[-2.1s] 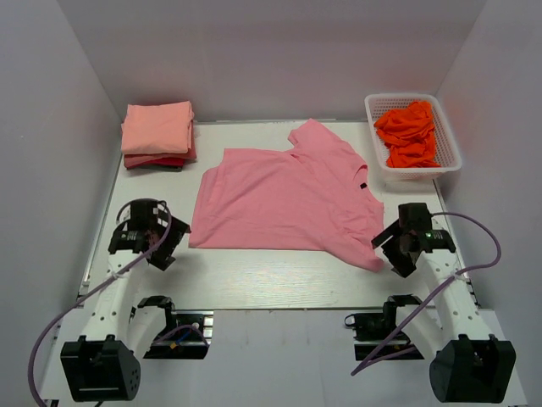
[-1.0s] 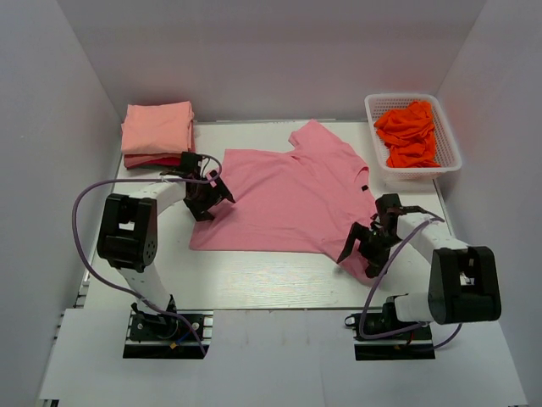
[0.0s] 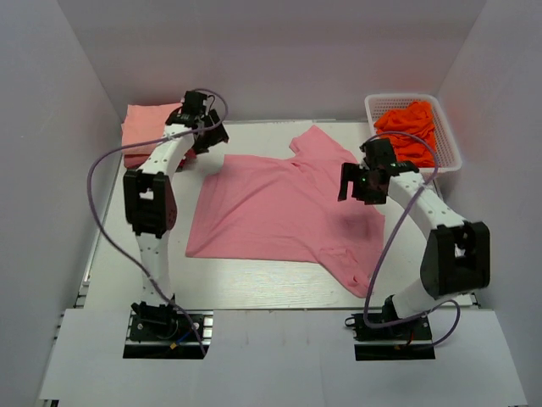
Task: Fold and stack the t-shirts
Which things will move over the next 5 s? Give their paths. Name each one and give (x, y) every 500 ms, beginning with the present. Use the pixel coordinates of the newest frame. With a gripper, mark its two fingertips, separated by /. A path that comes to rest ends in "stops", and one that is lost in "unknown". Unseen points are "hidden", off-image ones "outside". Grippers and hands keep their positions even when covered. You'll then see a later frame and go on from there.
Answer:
pink t-shirt: (292, 211) (292, 211) (292, 211) (288, 197) (290, 199) (291, 201) (296, 217) (295, 227) stops
robot's left gripper: (209, 150)/(226, 142) (221, 160)/(232, 155) (231, 158)/(231, 158) (228, 113)/(228, 113) (211, 133)/(233, 126) (209, 180)/(230, 169) (190, 249)/(213, 235) (193, 195)/(211, 182) (211, 193)/(211, 193) stops
robot's right gripper: (340, 199)/(365, 202) (341, 201)/(365, 204) (344, 207)/(368, 210) (344, 206)/(368, 209) (344, 206)/(369, 209) (342, 205)/(367, 209) (346, 207)/(369, 215) (334, 176)/(358, 177) (322, 165)/(345, 163) (300, 162)/(319, 153) (332, 160)/(332, 160)

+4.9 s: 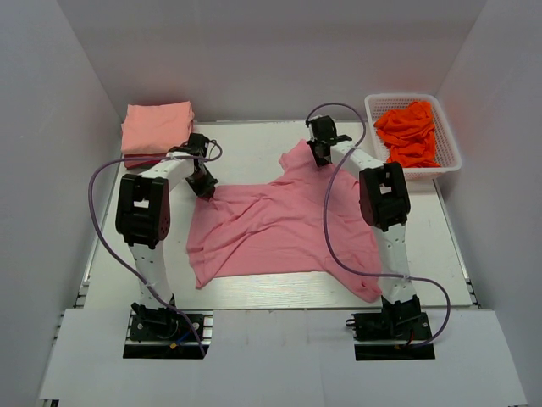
pink t-shirt: (294, 227) (289, 221) (283, 216) (283, 216) (283, 216) (283, 216) (283, 216) (283, 216) (283, 216) (283, 214) (285, 203)
robot's left gripper: (211, 197)/(211, 197) (198, 182)/(198, 182) (197, 158)/(199, 157) (193, 169)/(202, 163) (202, 186)/(209, 181) (207, 178)/(207, 178) (197, 170)/(197, 170) (197, 176)/(207, 171) (206, 177)/(209, 176) (208, 174)/(208, 174) (192, 159)/(192, 159)
robot's right gripper: (325, 161)/(325, 161) (353, 156)/(353, 156) (348, 153)/(350, 153) (335, 147)/(353, 143) (332, 161)/(351, 157) (340, 163)/(343, 163) (341, 167)/(341, 167) (329, 168)/(351, 165) (330, 167)/(352, 163) (341, 167)/(341, 167) (355, 167)/(355, 167)

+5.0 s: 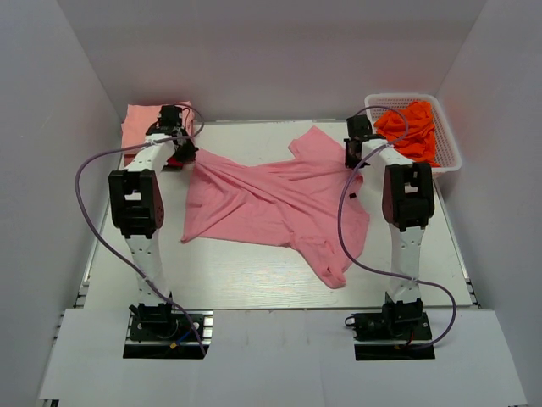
pink t-shirt: (285, 203) (285, 198) (285, 194) (285, 194) (285, 194) (285, 194) (285, 194) (285, 195) (294, 198) stops
robot's left gripper: (192, 159)/(192, 159) (195, 153)/(198, 152) (190, 172)/(207, 162) (206, 191)/(218, 184) (195, 196)/(208, 190) (201, 199)/(213, 194) (210, 199)/(210, 199) (195, 191)/(195, 191) (183, 189)/(183, 189) (180, 201)/(180, 201) (185, 205)/(185, 205)
robot's right gripper: (355, 167)/(355, 167) (352, 162)/(355, 162) (329, 152)/(352, 148) (327, 197)/(350, 197) (327, 204)/(350, 205) (328, 205)/(351, 206) (333, 205)/(350, 207) (350, 207)/(350, 207) (366, 210)/(366, 210) stops

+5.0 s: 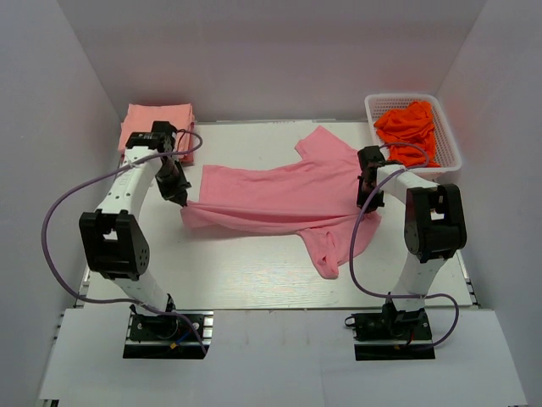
pink t-shirt: (295, 200) (296, 200) (298, 197) (300, 197) (301, 201) (291, 212) (289, 214) (288, 213) (287, 213) (276, 195) (284, 198)
robot's left gripper: (185, 205)/(185, 205) (199, 187)/(199, 187) (203, 161)/(203, 161) (198, 166)/(198, 166) (201, 203)/(201, 203) (192, 251)/(215, 231) (189, 203)/(205, 194) (202, 184)/(208, 180) (209, 183)/(209, 183) (196, 125)/(196, 125) (199, 145)/(199, 145)
robot's right gripper: (367, 211)/(367, 211) (368, 212)/(368, 212) (369, 214)/(369, 214) (369, 216)/(369, 216) (369, 217)/(369, 217) (367, 217)/(370, 218) (349, 172)/(363, 171) (327, 135)/(348, 133) (320, 140)/(340, 137) (334, 138)/(334, 138) (349, 133)/(349, 133)

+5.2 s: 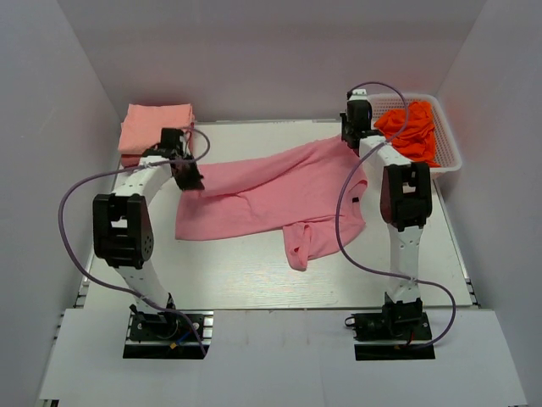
robot's left gripper: (204, 187)/(204, 187) (193, 214)/(215, 202) (179, 195)/(199, 180) (168, 200)/(183, 180) (188, 197)/(204, 179) (192, 206)/(213, 191) (205, 222)/(223, 212) (216, 222)/(221, 219) (215, 206)/(215, 206) (204, 224)/(227, 217) (218, 225)/(221, 224)
robot's right gripper: (351, 132)/(351, 132) (351, 149)/(351, 149) (352, 153)/(352, 153) (351, 156)/(351, 156) (352, 156)/(352, 156) (352, 157)/(352, 157) (352, 159)/(352, 159) (355, 161)/(355, 161) stops

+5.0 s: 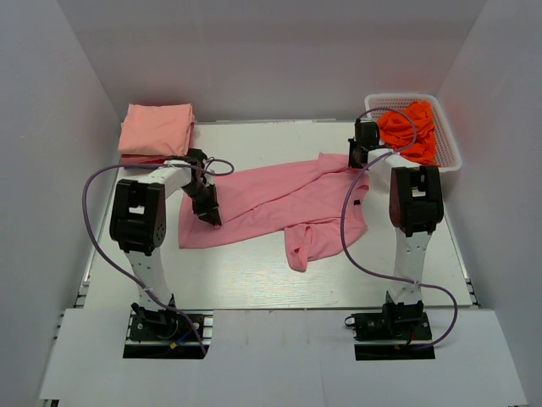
pink t-shirt: (289, 204) (287, 203) (281, 170) (273, 136) (272, 122) (290, 149) (305, 200) (299, 226) (284, 231) (281, 219) (281, 219)
robot's left gripper: (218, 225)/(221, 224) (211, 166)/(211, 166) (190, 121)/(190, 121) (162, 81)/(162, 81) (119, 66)/(119, 66) (84, 75)/(84, 75) (54, 122)/(54, 122) (162, 116)/(162, 116) (194, 159)/(194, 159) (194, 144)/(215, 133) (215, 166)/(237, 157)
robot's right gripper: (357, 163)/(357, 163) (359, 156)/(359, 156) (364, 132)/(364, 132) (400, 75)/(400, 75) (439, 54)/(439, 54) (513, 51)/(513, 51) outside (450, 95)/(450, 95) (368, 146)/(368, 146) (346, 127)/(370, 119) (336, 182)/(359, 184)

